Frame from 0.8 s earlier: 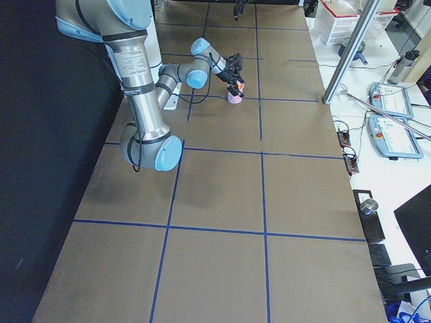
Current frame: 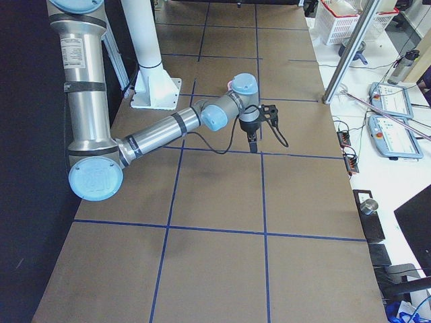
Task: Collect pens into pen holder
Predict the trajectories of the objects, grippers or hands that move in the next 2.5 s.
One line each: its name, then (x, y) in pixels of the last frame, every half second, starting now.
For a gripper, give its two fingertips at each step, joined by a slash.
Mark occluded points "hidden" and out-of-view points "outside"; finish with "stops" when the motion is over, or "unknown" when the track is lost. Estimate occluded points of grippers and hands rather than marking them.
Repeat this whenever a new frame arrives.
robot's left gripper: (241, 8)/(238, 13) outside/(236, 4) outside/(233, 4) stops
robot's right gripper: (252, 135)/(254, 152) (242, 184)/(247, 206) (226, 210)/(230, 234) (217, 212)/(221, 235) stops

